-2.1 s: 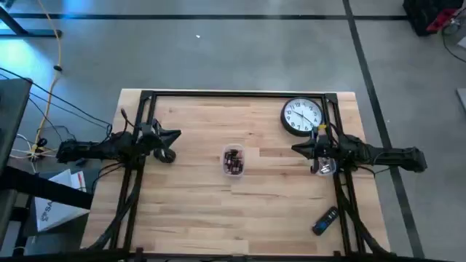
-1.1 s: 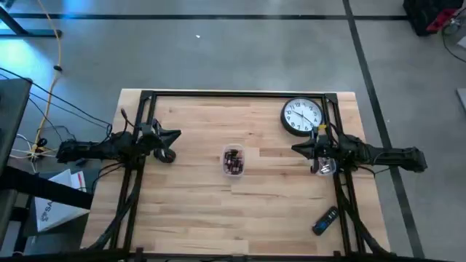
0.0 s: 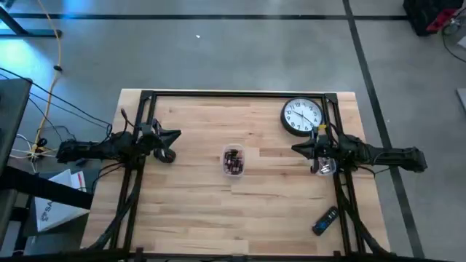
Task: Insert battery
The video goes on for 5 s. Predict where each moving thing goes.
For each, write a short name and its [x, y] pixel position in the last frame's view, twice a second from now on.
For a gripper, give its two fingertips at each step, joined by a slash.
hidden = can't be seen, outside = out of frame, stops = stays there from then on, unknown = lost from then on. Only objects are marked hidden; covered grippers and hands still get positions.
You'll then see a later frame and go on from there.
round black wall clock: [301, 116] [301, 116] [301, 116] [301, 116] [301, 116] [301, 116] [301, 116] [301, 116] [289, 117] [256, 120] [243, 122]
left gripper: [181, 131]/[181, 133] [181, 131]/[181, 133] [181, 131]/[181, 133] [181, 131]/[181, 133] [181, 130]/[181, 133] [179, 126]/[180, 128] [181, 127]/[182, 129] [182, 120]/[185, 127] [202, 124]/[206, 132] [208, 120]/[213, 128] [207, 121]/[211, 128]
right gripper: [291, 146]/[291, 148] [291, 146]/[291, 148] [291, 146]/[291, 148] [291, 146]/[291, 148] [290, 152]/[290, 154] [292, 148]/[292, 150] [296, 134]/[296, 137] [290, 122]/[291, 124] [275, 120]/[276, 123] [243, 122]/[244, 125] [249, 122]/[250, 125]

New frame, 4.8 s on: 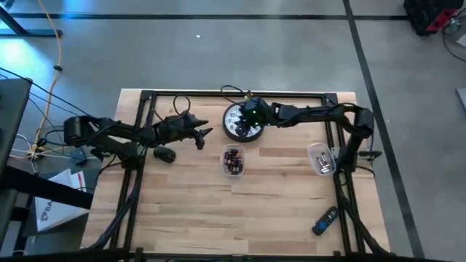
round black wall clock: [243, 122] [243, 122] [243, 122] [238, 125] [237, 125] [237, 125] [236, 126] stops
left gripper: [209, 121]/[213, 129] [205, 120]/[209, 127] [216, 121]/[220, 128] [217, 122]/[219, 131] [215, 120]/[216, 127] [214, 119]/[214, 124] [214, 120]/[214, 126] [215, 122]/[215, 129] [216, 124]/[216, 132] stops
right gripper: [235, 122]/[236, 124] [270, 124]/[270, 127] [269, 127]/[270, 130] [260, 128]/[260, 131] [257, 132]/[257, 135] [257, 131]/[257, 137] [254, 130]/[255, 138] [251, 130]/[251, 140] [248, 130]/[246, 143] stops

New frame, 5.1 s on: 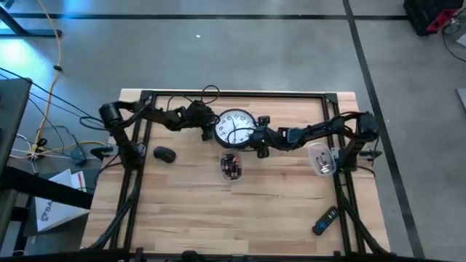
right gripper: [249, 130]/[245, 143] [252, 130]/[250, 142] [255, 131]/[254, 140] [258, 131]/[258, 139] [258, 133]/[257, 141] [258, 135]/[257, 143] [257, 135]/[255, 143] [257, 135]/[255, 144] [255, 138]/[253, 147] stops

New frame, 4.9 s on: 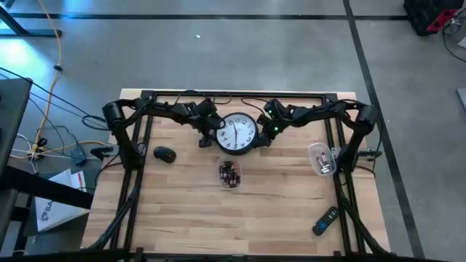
round black wall clock: [236, 133] [234, 134] [234, 133] [232, 130] [229, 127] [228, 127] [225, 132] [223, 135] [223, 132] [225, 127] [227, 124]
left gripper: [216, 135]/[216, 140] [214, 135]/[213, 140] [215, 135]/[214, 140] [213, 132]/[212, 138] [210, 131]/[210, 137] [210, 132]/[210, 138] [206, 136]/[205, 142] [204, 139]/[203, 146] [205, 137]/[204, 144] [206, 136]/[205, 142] [208, 134]/[208, 140]
right gripper: [254, 138]/[250, 146] [252, 139]/[246, 148] [251, 138]/[246, 148] [249, 135]/[244, 143] [246, 132]/[242, 140] [245, 131]/[242, 139] [242, 138]/[238, 146] [239, 141]/[235, 149] [235, 140]/[233, 146] [230, 138]/[232, 143] [229, 130]/[232, 135]

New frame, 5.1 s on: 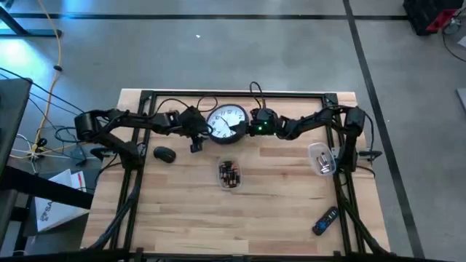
round black wall clock: [227, 124] [228, 119] [228, 116] [231, 114] [234, 113] [237, 115] [238, 117] [236, 119] [235, 121] [235, 123] [235, 125]
right gripper: [229, 127]/[232, 133] [231, 123]/[234, 128] [233, 119]/[236, 124] [236, 118]/[238, 120] [239, 119]/[241, 116] [242, 121]/[243, 115] [243, 123]/[243, 117] [242, 127]/[242, 121] [241, 131]/[241, 123] stops

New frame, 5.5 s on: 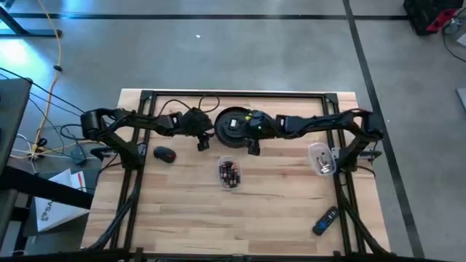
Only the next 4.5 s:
clear tub of dark batteries: [229, 173] [229, 173] [229, 173] [232, 173] [235, 175] [239, 176] [241, 177] stops
left gripper: [214, 130]/[214, 135] [216, 143]/[216, 149] [218, 167]/[216, 172] [224, 164]/[224, 170] [227, 162]/[226, 168] [230, 161]/[229, 166] [232, 159]/[232, 164] stops
right gripper: [240, 135]/[240, 127] [235, 164]/[235, 162] [237, 181]/[236, 179] [236, 182]/[234, 179] [239, 182]/[237, 180] [241, 182]/[239, 180] stops

